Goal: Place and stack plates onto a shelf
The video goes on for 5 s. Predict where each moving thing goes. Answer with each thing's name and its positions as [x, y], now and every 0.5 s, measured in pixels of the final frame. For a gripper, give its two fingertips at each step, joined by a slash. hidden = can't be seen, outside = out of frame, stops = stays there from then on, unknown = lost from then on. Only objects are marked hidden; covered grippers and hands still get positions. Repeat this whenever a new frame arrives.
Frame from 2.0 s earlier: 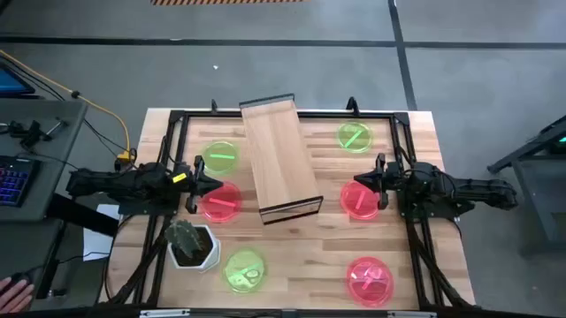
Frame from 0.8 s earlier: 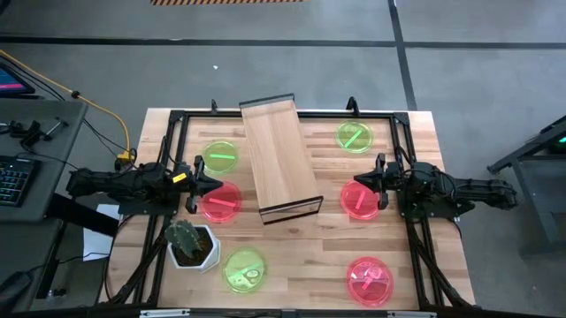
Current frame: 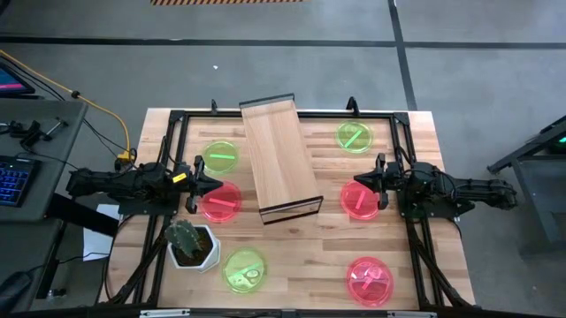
robot's right gripper: [353, 178]/[353, 178] [353, 178]/[353, 178] [353, 178]/[353, 178] [353, 178]/[353, 178] [353, 178]/[353, 178] [353, 178]/[353, 178] [358, 170]/[358, 170] [378, 128]/[378, 128] [354, 134]/[354, 134] [369, 139]/[376, 143] [365, 140]/[372, 145]

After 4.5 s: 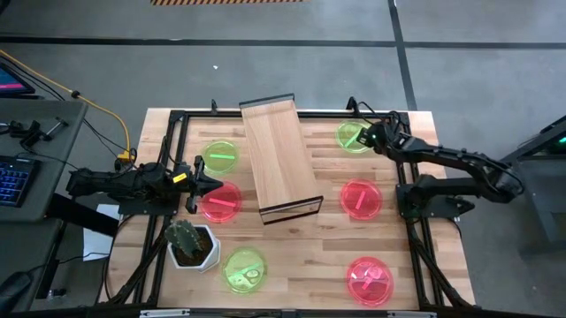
translucent green plate: [355, 137] [355, 137] [355, 137] [350, 134] [349, 134] [349, 134] [349, 134] [348, 134] [344, 132] [330, 124] [315, 115]
robot's right gripper: [369, 139]/[376, 143] [365, 140]/[372, 145] [367, 143]/[370, 145] [369, 134]/[369, 134] [375, 139]/[375, 139] [360, 137]/[364, 140] [366, 140]/[371, 144] [363, 140]/[366, 143] [359, 138]/[359, 138] [357, 132]/[357, 132] [353, 109]/[353, 109]

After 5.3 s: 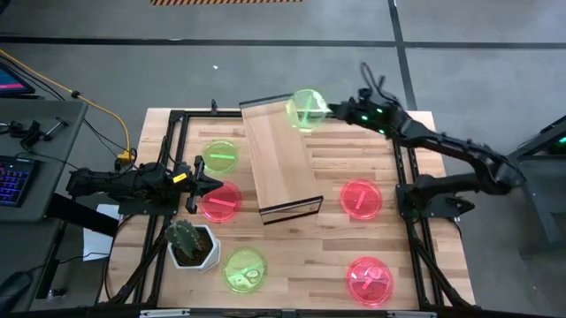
translucent green plate: [307, 110] [276, 124] stops
robot's left gripper: [223, 185]/[223, 185] [223, 185]/[223, 185] [223, 185]/[223, 185] [223, 185]/[223, 185] [223, 185]/[223, 185] [223, 185]/[223, 185] [223, 185]/[223, 185] [223, 185]/[223, 185] [220, 178]/[220, 178] [215, 172]/[215, 172] [217, 157]/[219, 160]
robot's right gripper: [326, 106]/[326, 106] [293, 113]/[293, 113] [293, 114]/[293, 114] [293, 114]/[293, 114] [290, 114]/[291, 114] [287, 112]/[291, 113] [313, 122]/[318, 120] [338, 140]/[339, 139] [341, 145]/[341, 142] [339, 151]/[339, 151] [339, 151]/[339, 151]

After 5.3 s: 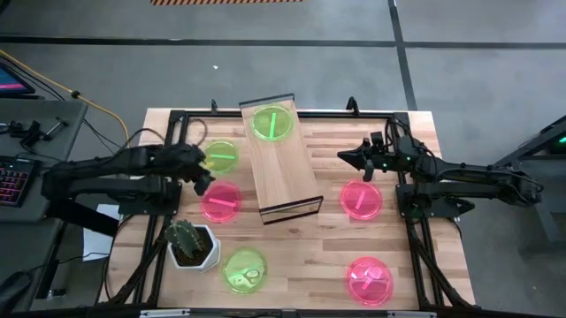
translucent pink plate: [220, 201] [220, 201] [220, 201] [221, 199] [223, 187] [224, 174] [232, 161] [254, 164] [275, 168] [285, 172] [285, 174]
robot's left gripper: [210, 174]/[214, 180] [212, 177]/[219, 183] [216, 179]/[223, 185] [220, 182]/[220, 183] [217, 179]/[217, 179] [199, 173]/[199, 173] [221, 138]/[221, 138] [272, 153]/[272, 153] [267, 147]/[267, 147] [271, 155]/[271, 155] [269, 148]/[272, 151]

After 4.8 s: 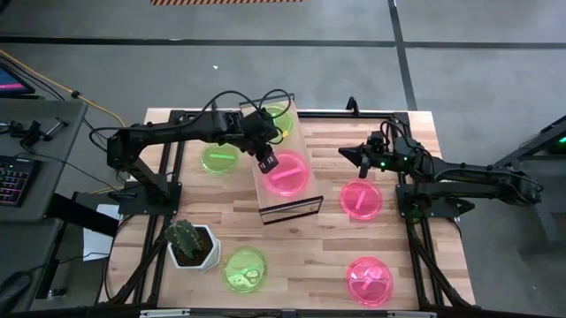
robot's left gripper: [270, 151]/[271, 152] [264, 136]/[267, 141] [255, 126]/[256, 132] [244, 135]/[246, 140] [244, 135]/[246, 140] [241, 146]/[243, 151] [234, 157]/[236, 162] stops
robot's right gripper: [338, 150]/[338, 150] [342, 140]/[342, 140] [334, 136]/[334, 134] [326, 135]/[327, 131] [326, 135]/[327, 131] [326, 135]/[327, 131] [326, 145]/[328, 143] [359, 187]/[365, 185] [371, 196]/[378, 195] [371, 204]/[377, 204] [373, 205]/[380, 206]

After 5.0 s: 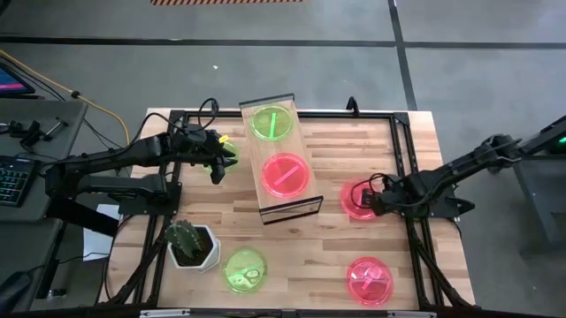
translucent pink plate: [361, 199] [361, 199] [363, 198] [357, 198] [348, 197] [346, 197] [344, 197] [342, 197] [340, 196] [339, 195] [343, 168]
robot's right gripper: [373, 205]/[380, 207] [377, 209]/[383, 210] [375, 206]/[382, 208] [375, 203]/[376, 203] [370, 198]/[370, 198] [371, 195]/[371, 195] [365, 191]/[372, 193] [356, 189]/[362, 192] [358, 192]/[361, 193] [359, 194]/[359, 194] [360, 174]/[360, 174]

